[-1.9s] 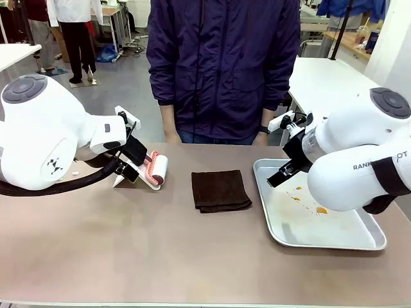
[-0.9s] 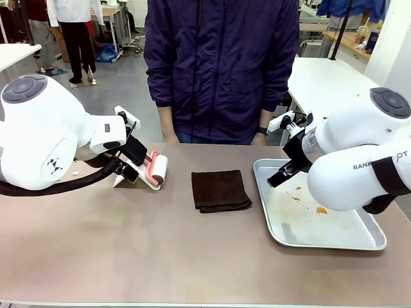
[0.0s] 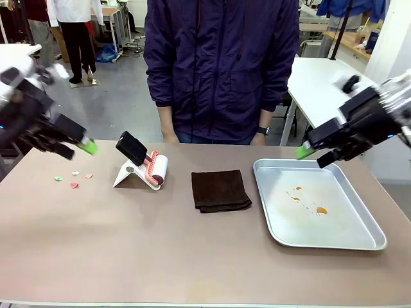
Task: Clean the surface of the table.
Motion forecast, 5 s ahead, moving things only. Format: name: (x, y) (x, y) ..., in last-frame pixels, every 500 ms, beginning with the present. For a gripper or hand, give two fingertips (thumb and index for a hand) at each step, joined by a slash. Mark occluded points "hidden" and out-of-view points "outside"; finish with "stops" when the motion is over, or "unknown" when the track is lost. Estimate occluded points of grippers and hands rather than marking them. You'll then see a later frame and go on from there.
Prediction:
robot's left gripper: (91, 150)/(71, 155) (11, 135)/(10, 156) outside outside outside outside (54, 110)/(46, 134) (112, 120)/(94, 134) (135, 136)/(111, 146) (132, 136)/(107, 146) (135, 143)/(111, 152)
robot's right gripper: (321, 164)/(301, 152) (376, 152)/(376, 121) (404, 182)/outside (403, 191)/(410, 160) (404, 191)/(410, 160) (400, 178)/(397, 151) (346, 152)/(326, 136) (284, 162)/(260, 157) (263, 173)/(238, 171) (262, 173)/(237, 172) (255, 182)/(230, 182)

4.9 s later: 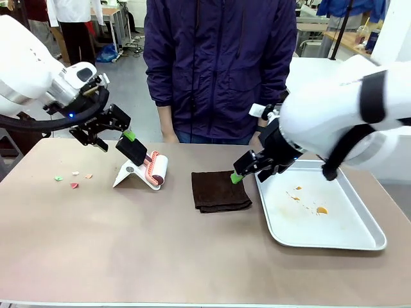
pink lint roller with black handle: (145, 160) (145, 160) (145, 160) (145, 160) (145, 160) (144, 160) (144, 160) (145, 153) (147, 147) (143, 140) (115, 134)
dark brown cloth: (220, 191) (220, 191) (220, 191) (220, 191) (220, 191) (220, 191) (220, 191) (218, 191) (215, 191) (217, 189) (235, 182)
robot's left gripper: (133, 139)/(109, 149) (141, 147)/(117, 158) (141, 147)/(118, 161) (137, 147)/(115, 161) (137, 145)/(115, 160) (139, 144)/(119, 159) (138, 146)/(125, 156) (136, 148)/(131, 152) (136, 146)/(131, 150) (137, 129)/(133, 134) (111, 118)/(109, 124)
robot's right gripper: (259, 179)/(234, 179) (242, 186)/(218, 185) (246, 185)/(221, 183) (245, 185)/(220, 182) (246, 187)/(220, 183) (246, 188)/(221, 185) (239, 189)/(223, 187) (232, 189)/(227, 188) (231, 189)/(228, 188) (219, 174)/(216, 173) (231, 156)/(231, 153)

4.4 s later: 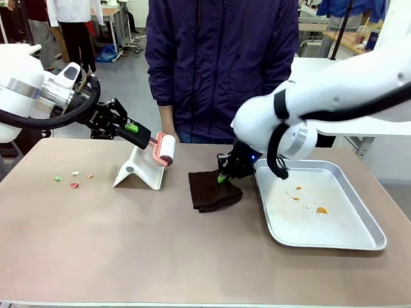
pink lint roller with black handle: (148, 142) (120, 135) (86, 133) (34, 152) (18, 166) (19, 169) stops
dark brown cloth: (214, 191) (232, 184) (252, 183) (293, 196) (357, 170) (375, 178) (382, 181) stops
hand on the left: (179, 147)/(175, 155) (179, 147)/(175, 155) (179, 147)/(175, 155) (179, 147)/(175, 155) (179, 147)/(175, 155) (179, 147)/(174, 155) (179, 147)/(174, 155) (178, 147)/(174, 155) (178, 147)/(173, 155) (180, 142)/(175, 149) (118, 118)/(98, 128)
robot's left gripper: (137, 132)/(134, 137) (121, 121)/(119, 126) (66, 124)/(65, 131) outside outside outside stops
robot's right gripper: (223, 182)/(220, 181) (223, 154)/(222, 152) (253, 171)/(253, 168) (298, 177)/(298, 174) (374, 158)/(375, 154) (393, 169)/(394, 165) stops

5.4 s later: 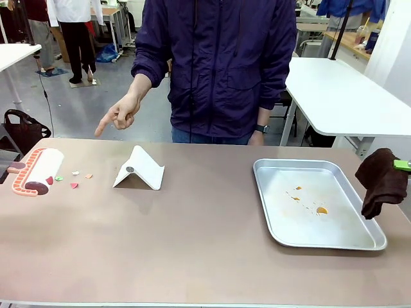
pink lint roller with black handle: (19, 170) (17, 170) (11, 169) (26, 180) (30, 179) (44, 177) (59, 174) (67, 171) (47, 165) (27, 158) (1, 167)
green paper scrap: (58, 178) (58, 178) (58, 178) (58, 178) hidden hidden hidden hidden hidden (67, 146) (26, 162)
white paper scrap: (76, 173) (76, 173) (76, 173) (76, 173) (76, 173) (80, 169) (85, 165) (86, 159) (73, 148) (60, 137) (9, 145)
red paper scrap: (74, 185) (74, 185) (74, 185) (74, 185) (74, 185) (79, 181) (84, 176) (84, 171) (67, 163) (51, 155) hidden
hand on the left: (118, 125)/(96, 135) (119, 126)/(96, 136) (118, 128)/(95, 138) (117, 129)/(94, 139) (118, 130)/(96, 141) (131, 138)/(116, 147) (145, 146)/(136, 154) (157, 152)/(152, 159) (160, 149)/(155, 157) (164, 147)/(159, 155) (175, 146)/(170, 154)
robot's left gripper: outside outside outside (3, 173)/(0, 180) (7, 170)/(4, 177) (19, 170)/(16, 176) (37, 168)/(34, 174) (60, 165)/(56, 171) (63, 160)/(60, 166) (18, 136)/(18, 143) outside

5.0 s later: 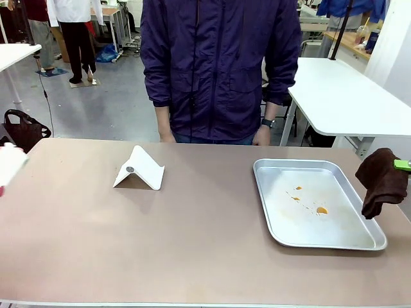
dark brown cloth: (381, 181) (381, 181) (381, 181) (381, 181) (373, 180) (354, 183) (339, 201) (332, 209) (329, 209) (318, 211) (302, 214)
green paper scrap: (26, 162) (15, 163) stops
white paper scrap: (9, 145) (1, 147) stops
robot's right gripper: (393, 168)/(394, 165) (393, 168)/(394, 165) (393, 168)/(394, 165) (393, 168)/(394, 165) (384, 167)/(385, 164) (359, 173)/(358, 171) (342, 194)/(340, 193) (333, 204)/(331, 203) (327, 208)/(324, 207) (312, 204)/(309, 204) (292, 212)/(290, 212)

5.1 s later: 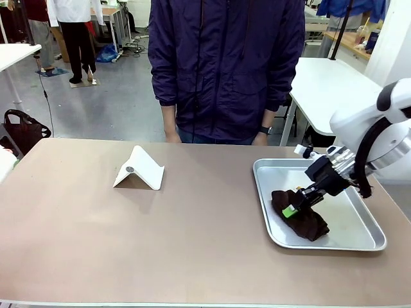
dark brown cloth: (299, 215) (296, 216) (301, 212) (317, 206) (342, 184) (373, 185) (397, 190) (389, 191) (368, 188) (333, 185) (321, 190)
robot's right gripper: (288, 214)/(286, 214) (284, 215)/(282, 215) (300, 208)/(298, 208) (325, 198)/(323, 197) (348, 171)/(348, 168) (382, 162)/(384, 159) outside (406, 178)/(408, 175) (370, 170)/(370, 167) (333, 171)/(332, 170) (323, 180)/(321, 178)

